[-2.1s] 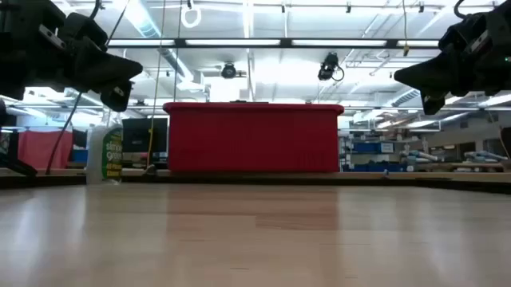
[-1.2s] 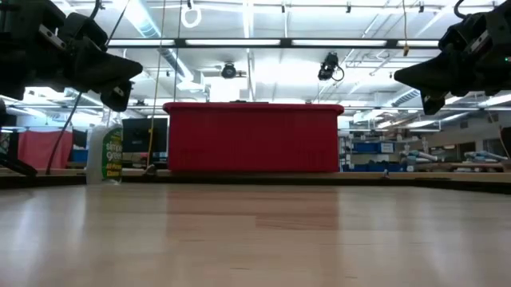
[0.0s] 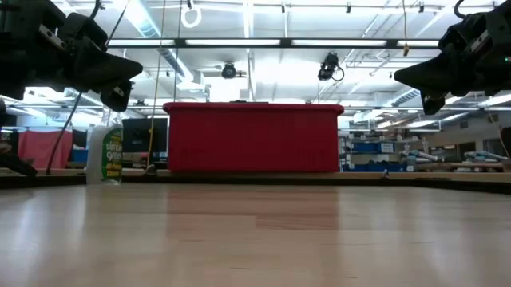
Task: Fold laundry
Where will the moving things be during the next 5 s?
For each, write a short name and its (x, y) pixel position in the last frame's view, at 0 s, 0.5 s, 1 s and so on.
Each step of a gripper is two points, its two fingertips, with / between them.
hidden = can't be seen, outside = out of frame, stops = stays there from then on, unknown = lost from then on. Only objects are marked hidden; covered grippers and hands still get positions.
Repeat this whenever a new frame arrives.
robot's left gripper: (141, 68)/(140, 66) (141, 66)/(140, 65) (161, 83)/(161, 81) (193, 76)/(194, 74) (202, 74)/(202, 72) (216, 87)/(216, 85) (234, 95)/(235, 93) (239, 93)/(239, 93) (238, 96)/(241, 94) (246, 128)/(255, 122) (249, 134)/(250, 134)
robot's right gripper: (395, 76)/(394, 78) (395, 76)/(394, 78) (392, 57)/(391, 58) (403, 83)/(404, 85) (392, 90)/(392, 92) (374, 57)/(374, 59) (355, 70)/(356, 71) (339, 87)/(339, 87) (319, 83)/(321, 84) (318, 86)/(327, 93) (319, 87)/(329, 95)

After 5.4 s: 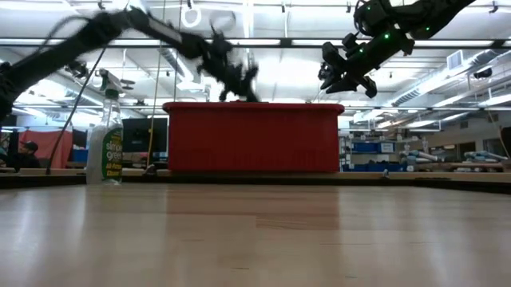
dark blue towel: (251, 124) (240, 55) (246, 112) (245, 157) (227, 171) (219, 172) (220, 171) (220, 170) (220, 155) (217, 119) (219, 89)
robot's left gripper: (258, 92)/(258, 92) (255, 19)/(255, 19) (261, 68)/(261, 67) (259, 109)/(259, 109) (210, 144)/(214, 137) (240, 123)/(239, 115) (245, 168)/(245, 170) (238, 188)/(239, 192) (261, 111)/(262, 111) (249, 18)/(249, 17) outside
robot's right gripper: (321, 89)/(325, 93) (321, 90)/(322, 90) (314, 94)/(314, 94) (317, 113)/(321, 117) (307, 138)/(319, 147) (311, 140)/(321, 150) (312, 141)/(320, 149) (315, 144)/(323, 151) (319, 143)/(327, 151) (301, 57)/(302, 73) (276, 6)/(278, 27)

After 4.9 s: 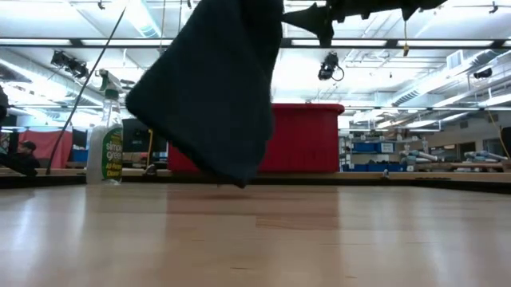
dark blue towel: (216, 89) (232, 90) (248, 91) (261, 90) (272, 114) (279, 132) (277, 128) (271, 117) (273, 154) (279, 163) (284, 172)
robot's left gripper: outside outside outside (246, 5)/(246, 4) (244, 62)/(244, 61) (239, 77)/(239, 75) (264, 52)/(264, 51) (255, 48)/(255, 47) (243, 109)/(243, 107) (248, 147)/(249, 146) (260, 161)/(266, 156)
robot's right gripper: outside/(279, 20) outside/(279, 18) outside (278, 9)/(279, 11) (297, 68)/(298, 70) (311, 82)/(312, 87) (288, 65)/(290, 68) (293, 61)/(294, 63) (304, 123)/(306, 126) (296, 167)/(299, 169) (308, 181)/(316, 185)

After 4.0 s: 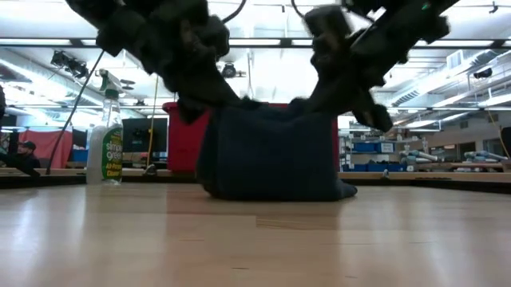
dark blue towel: (273, 154) (279, 163) (284, 172) (289, 179) (287, 179) (249, 180) (129, 182) (94, 183) (59, 185) (38, 186) (38, 186)
robot's left gripper: (243, 109)/(243, 107) (248, 147)/(249, 146) (260, 161)/(266, 156) (268, 130)/(275, 120) (280, 159)/(288, 151) (240, 194)/(252, 188) (86, 188)/(87, 189) outside outside (80, 110)/(87, 98) (192, 82)/(201, 75)
robot's right gripper: (304, 123)/(306, 126) (296, 167)/(299, 169) (308, 181)/(316, 185) (302, 148)/(319, 155) (280, 123)/(293, 134) (280, 124)/(292, 134) (292, 137)/(307, 147) (293, 132)/(307, 144) (267, 101)/(279, 115) (258, 78)/(267, 91) (282, 67)/(290, 73)

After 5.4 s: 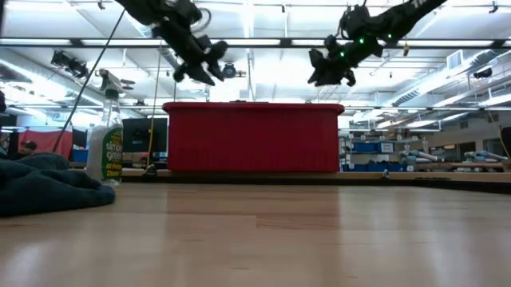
turquoise cloth: hidden hidden hidden hidden hidden hidden hidden (236, 47) (228, 53) (237, 139) (249, 158)
robot's left gripper: (216, 88)/(224, 84) (225, 112)/(233, 108) (225, 115)/(233, 111) (233, 108)/(241, 104) (237, 100)/(245, 97) (237, 141)/(246, 139) (247, 97)/(247, 97) outside outside (270, 86)/(270, 86) (333, 134)/(339, 122)
robot's right gripper: (308, 83)/(314, 87) (316, 109)/(323, 112) (319, 107)/(326, 111) (322, 114)/(329, 117) (318, 114)/(325, 117) (315, 116)/(322, 119) (326, 119)/(333, 120) (310, 71)/(315, 73) (314, 50)/(319, 56) (369, 72)/(377, 76) (439, 143)/(449, 147)

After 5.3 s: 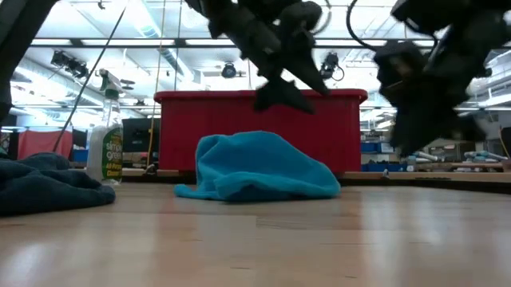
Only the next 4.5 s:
turquoise cloth: (256, 169) (248, 169) (240, 169) (256, 165) (307, 156) (349, 151) (352, 159) (354, 167) (349, 167) (347, 168)
robot's left gripper: (312, 107)/(325, 89) (233, 111)/(241, 101) (208, 132)/(213, 127) (207, 135)/(211, 130) (245, 124)/(249, 118) (270, 138)/(276, 132) (320, 134)/(324, 127) (300, 153)/(306, 144) (309, 140)/(314, 133) (296, 149)/(301, 142)
robot's right gripper: (390, 149)/(400, 158) (326, 179)/(340, 191) (295, 188)/(305, 197) (300, 135)/(300, 135) (325, 69)/(325, 70) (413, 113)/(412, 113) (415, 140)/(414, 148) (412, 142)/(419, 150) (401, 142)/(405, 149) (398, 154)/(406, 164)

